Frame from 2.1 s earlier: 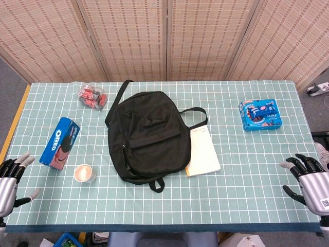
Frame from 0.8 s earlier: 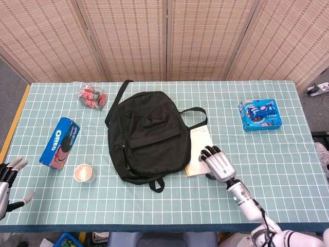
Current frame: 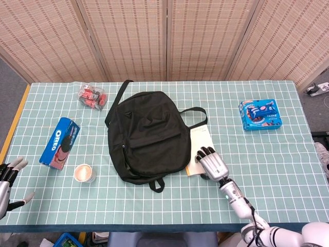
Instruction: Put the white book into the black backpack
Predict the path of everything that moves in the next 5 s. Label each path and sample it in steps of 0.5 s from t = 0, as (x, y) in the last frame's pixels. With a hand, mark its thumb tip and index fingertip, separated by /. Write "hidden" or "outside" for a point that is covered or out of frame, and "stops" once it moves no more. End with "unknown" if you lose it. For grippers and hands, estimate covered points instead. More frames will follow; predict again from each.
white book with orange spine: (199, 149) (199, 146) (197, 139) (197, 133) (205, 134) (219, 134) (236, 129) (248, 130) (251, 131) (252, 131) (246, 135)
left robot hand: (34, 193)/(28, 162) (33, 193)/(27, 162) (34, 193)/(28, 162) (37, 185)/(32, 154) (50, 176)/(50, 145) (75, 170)/(81, 141) (106, 173)/(118, 148) (126, 177)/(141, 154) (137, 176)/(151, 155) (144, 175)/(155, 155) (146, 167)/(155, 148)
right robot hand: (201, 175)/(196, 160) (200, 172)/(195, 158) (199, 163)/(195, 154) (201, 152)/(197, 144) (209, 146)/(206, 138) (224, 140)/(222, 132) (243, 136)/(240, 128) (256, 135)/(254, 128) (260, 134)/(257, 127) (262, 134)/(259, 127) (257, 138)/(254, 131)

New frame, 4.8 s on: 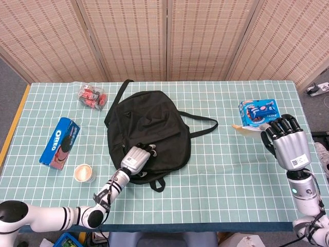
white book with orange spine: (252, 131) (236, 141) (218, 152) (189, 161) (170, 157) (156, 157) (157, 160) (159, 156) (161, 151) (163, 145) (163, 140)
left robot hand: (146, 173)/(156, 154) (146, 158)/(154, 139) (145, 144)/(153, 127) (143, 138)/(151, 122) (141, 138)/(149, 122) (140, 138)/(148, 123) (138, 138)/(145, 123) (135, 138)/(142, 123) (132, 137)/(139, 121) (130, 136)/(136, 120) (128, 134)/(134, 119)
right robot hand: (263, 133)/(260, 127) (248, 145)/(245, 139) (229, 157)/(225, 151) (194, 164)/(189, 157) (171, 164)/(166, 161) (154, 167)/(148, 165) (155, 174)/(151, 174) (160, 173)/(156, 173) (160, 166)/(156, 165) (161, 156)/(158, 155) (165, 148)/(162, 147)

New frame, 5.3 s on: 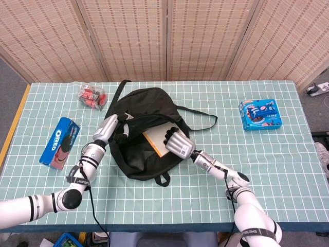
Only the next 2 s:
left robot hand: (126, 134)/(133, 118) (122, 135)/(128, 118) (131, 146)/(131, 123) (115, 154)/(116, 126) (84, 158)/(85, 129)
right robot hand: (168, 143)/(164, 142) (163, 145)/(156, 136) (187, 145)/(179, 138) (223, 151)/(216, 143) (258, 160)/(253, 152)

